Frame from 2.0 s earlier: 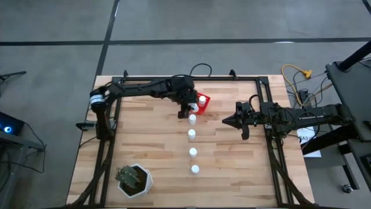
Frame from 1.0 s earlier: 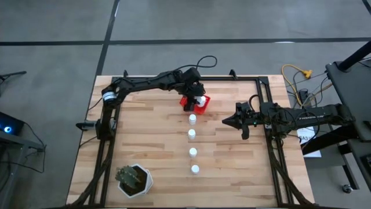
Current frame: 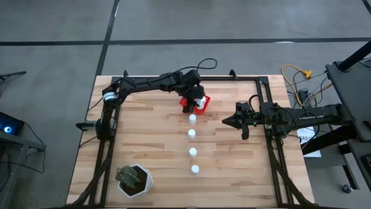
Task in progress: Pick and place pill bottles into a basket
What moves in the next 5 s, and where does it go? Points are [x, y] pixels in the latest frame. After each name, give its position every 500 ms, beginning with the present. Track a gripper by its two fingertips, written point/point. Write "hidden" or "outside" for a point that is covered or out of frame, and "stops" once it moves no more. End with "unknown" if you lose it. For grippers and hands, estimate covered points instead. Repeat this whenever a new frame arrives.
robot's left gripper: [200, 99]/[199, 104] [201, 96]/[202, 100] [200, 99]/[202, 103] [201, 101]/[203, 105] [201, 102]/[202, 106] [201, 103]/[203, 107] [201, 103]/[203, 107] [201, 104]/[202, 108] [200, 106]/[202, 110] [200, 105]/[203, 112] [204, 101]/[207, 109]

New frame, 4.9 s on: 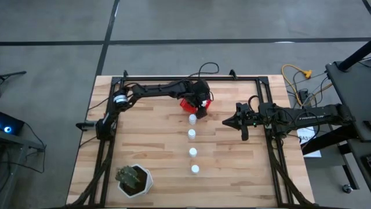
robot's left gripper: [203, 104]/[206, 111] [199, 97]/[201, 105] [196, 105]/[196, 115] [189, 114]/[189, 123] [192, 112]/[192, 122] [191, 112]/[192, 121] [193, 113]/[193, 122] [192, 114]/[193, 123] [194, 114]/[195, 123] [194, 115]/[195, 124] [195, 117]/[196, 126]

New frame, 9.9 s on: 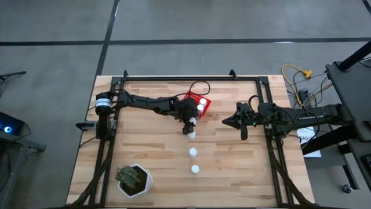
white pill bottle: [192, 121] [193, 119] [193, 117] [192, 107] [191, 94] [192, 96] [194, 98] [196, 100] stops
robot's left gripper: [195, 118]/[196, 125] [195, 119]/[195, 124] [194, 116]/[195, 121] [194, 100]/[195, 105] [192, 90]/[193, 95] [195, 96]/[196, 100] [197, 95]/[198, 99] [197, 96]/[198, 101] [198, 95]/[199, 100] [198, 96]/[198, 100] [199, 93]/[200, 100]

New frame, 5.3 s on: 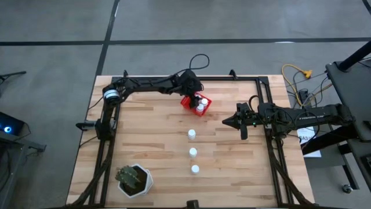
robot's left gripper: [200, 90]/[202, 98] [200, 78]/[203, 86] [194, 92]/[196, 100] [189, 96]/[191, 104] [187, 95]/[188, 104] [182, 99]/[183, 108] [183, 103]/[185, 111] [185, 103]/[187, 111] [186, 105]/[187, 112] [186, 106]/[187, 115] [186, 110]/[184, 121]
robot's right gripper: [222, 122]/[222, 122] [222, 122]/[222, 122] [222, 114]/[222, 114] [222, 114]/[222, 114] [221, 109]/[221, 109] [206, 109]/[207, 104] [200, 112]/[202, 106] [198, 111]/[200, 105] [198, 114]/[201, 107] [198, 119]/[200, 109] [201, 122]/[203, 112]

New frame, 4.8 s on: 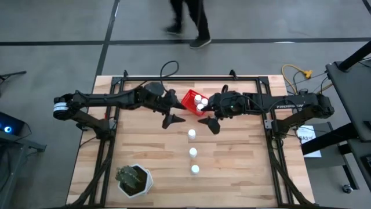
robot's left gripper: [187, 108]/[185, 119] [184, 112]/[183, 122] [184, 111]/[183, 122] [187, 106]/[187, 116] [180, 94]/[182, 104] [170, 98]/[172, 106] [176, 104]/[177, 114] [184, 110]/[184, 120] [187, 121]/[186, 132] [189, 122]/[188, 133] [185, 114]/[187, 124]
robot's right gripper: [199, 121]/[201, 111] [201, 122]/[203, 112] [201, 122]/[203, 112] [201, 121]/[203, 112] [197, 120]/[199, 113] [198, 114]/[200, 106] [198, 113]/[200, 105] [202, 110]/[204, 103] [205, 109]/[207, 101] [205, 111]/[207, 104] [205, 115]/[207, 108]

